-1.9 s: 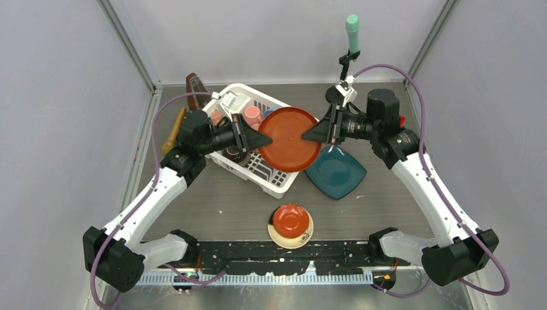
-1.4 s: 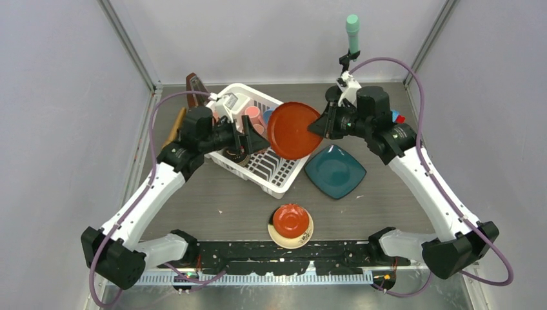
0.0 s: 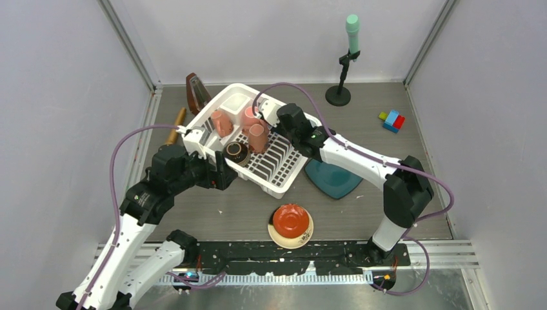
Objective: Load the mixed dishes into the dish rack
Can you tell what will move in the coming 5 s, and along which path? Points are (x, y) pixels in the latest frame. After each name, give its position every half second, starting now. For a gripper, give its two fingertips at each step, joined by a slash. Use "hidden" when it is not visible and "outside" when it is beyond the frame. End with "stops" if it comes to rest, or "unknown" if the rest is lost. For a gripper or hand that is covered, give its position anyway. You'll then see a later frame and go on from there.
robot's left gripper: (216, 167)/(237, 172) (215, 167)/(236, 173) (214, 169)/(236, 174) (214, 169)/(235, 174) (214, 170)/(236, 175) (214, 170)/(236, 175) (218, 172)/(239, 176) (227, 175)/(246, 176) (227, 174)/(247, 173) (226, 176)/(246, 176) (226, 178)/(247, 179)
robot's right gripper: (289, 123)/(291, 121) (287, 136)/(297, 122) (286, 129)/(300, 115) (295, 125)/(310, 112) (296, 119)/(314, 106) (300, 116)/(318, 104) (295, 116)/(315, 103) (337, 130)/(360, 130) (357, 160)/(372, 174) (363, 164)/(373, 181) (359, 163)/(367, 178)

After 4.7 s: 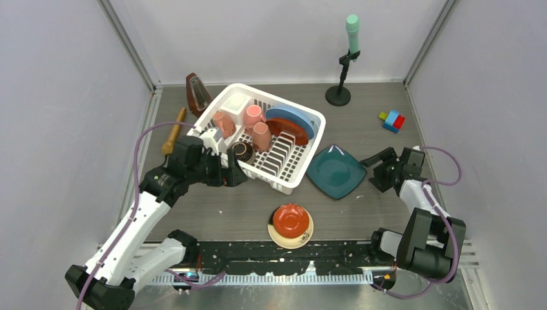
teal square plate: (336, 172) (335, 173) (334, 174) (332, 177) (331, 179) (329, 180) (324, 182) (322, 182) (323, 181) (334, 169) (341, 147)
robot's right gripper: (361, 162)/(370, 178) (356, 157)/(362, 172) (353, 161)/(358, 174) (346, 166)/(353, 179) (353, 167)/(362, 184) (348, 162)/(354, 176) (342, 162)/(348, 171) (337, 168)/(343, 175) (341, 173)/(341, 173) (355, 173)/(355, 174) (370, 132)/(371, 132)

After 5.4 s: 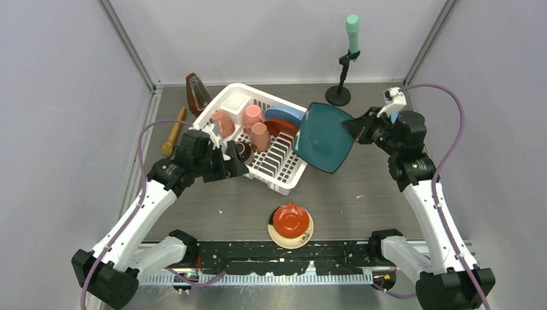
teal square plate: (325, 137) (294, 133) (293, 130) (288, 127) (286, 127) (283, 131) stops
robot's left gripper: (226, 175)/(248, 169) (220, 168)/(244, 160) (215, 169)/(238, 160) (214, 169)/(238, 160) (213, 168)/(238, 162) (213, 168)/(237, 162) (213, 168)/(237, 162) (214, 168)/(239, 163) (235, 182)/(256, 182) (255, 213)/(274, 217) (265, 226)/(284, 231)
robot's right gripper: (344, 122)/(345, 122) (306, 113)/(307, 112) (300, 111)/(300, 110) (290, 108)/(291, 107) (283, 110)/(284, 109) (280, 115)/(281, 114) (285, 136)/(296, 116) (285, 128)/(300, 106) (312, 143)/(337, 129) (322, 190)/(339, 189) (317, 208)/(330, 210)

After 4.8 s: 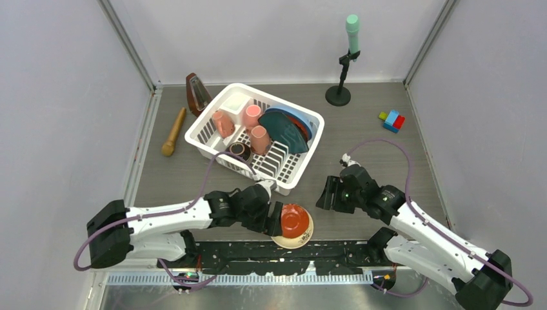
small orange saucer: (291, 221) (291, 221) (297, 220) (299, 220) (298, 219) (297, 219) (297, 220) (296, 220) (286, 218) (275, 216) (273, 214)
small cream plate: (291, 227) (291, 227) (297, 226) (299, 225) (297, 224) (296, 222) (296, 222) (296, 221) (296, 220) (295, 219) (308, 204)
robot's left gripper: (262, 226)/(281, 231) (268, 226)/(286, 230) (276, 228)/(291, 231) (276, 228)/(289, 229) (272, 224)/(286, 225) (268, 222)/(282, 224) (270, 218)/(282, 219) (284, 221)/(287, 222) (273, 219)/(274, 219) (262, 218)/(263, 218) (261, 216)/(262, 216)
robot's right gripper: (317, 205)/(331, 207) (321, 198)/(344, 205) (311, 211)/(329, 215) (314, 225)/(328, 229) (311, 227)/(316, 229) (313, 223)/(316, 224) (314, 222)/(316, 222) (314, 221)/(316, 222) (315, 222)/(316, 222) (314, 221)/(316, 222) (312, 214)/(313, 214)

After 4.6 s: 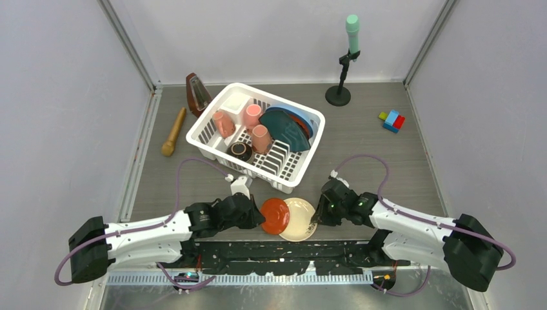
small orange saucer: (274, 216) (272, 213) (270, 211) (269, 215) (262, 218) (252, 217) (249, 217) (249, 218) (253, 217) (269, 211) (281, 193)
small cream plate: (295, 219) (313, 198) (330, 177) (320, 144) (286, 133) (278, 138) (277, 148) (276, 149) stops
robot's left gripper: (262, 218)/(263, 218) (260, 215)/(261, 215) (258, 209)/(258, 209) (258, 217)/(259, 217) (253, 218)/(254, 219) (240, 216)/(240, 216) (237, 218)/(238, 218) (237, 218)/(238, 218) (241, 218)/(241, 218) (256, 209)/(257, 210) (267, 189)/(268, 189)
robot's right gripper: (313, 220)/(316, 221) (318, 211)/(318, 211) (347, 183)/(347, 183) (350, 138)/(351, 138) (303, 131)/(304, 131) (292, 128)/(292, 127) (288, 132)/(288, 132) (284, 144)/(289, 136) (283, 152)/(296, 136) (294, 173)/(308, 153) (295, 192)/(304, 177)

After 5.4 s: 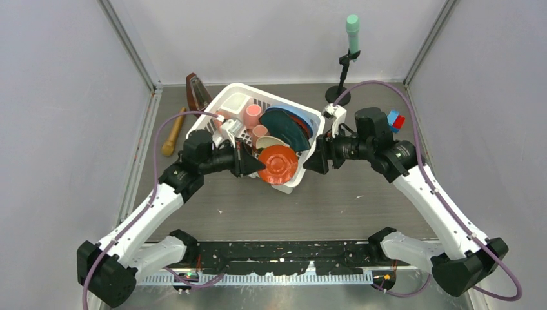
robot's left gripper: (264, 165)/(264, 165) (267, 165)/(267, 165) (250, 153)/(264, 159) (201, 159)/(226, 162) (190, 165)/(216, 171) (191, 165)/(217, 171) (192, 167)/(218, 174) (188, 167)/(216, 166) (183, 177)/(208, 169) (176, 172)/(200, 166) (180, 163)/(203, 160)
robot's right gripper: (304, 165)/(314, 156) (294, 156)/(299, 152) (301, 148)/(301, 148) (290, 148)/(290, 147) (286, 146)/(286, 146) (276, 157)/(283, 142) (298, 139)/(318, 125) (346, 138)/(371, 140) (352, 148)/(375, 154) (363, 145)/(385, 152) (363, 149)/(384, 156)

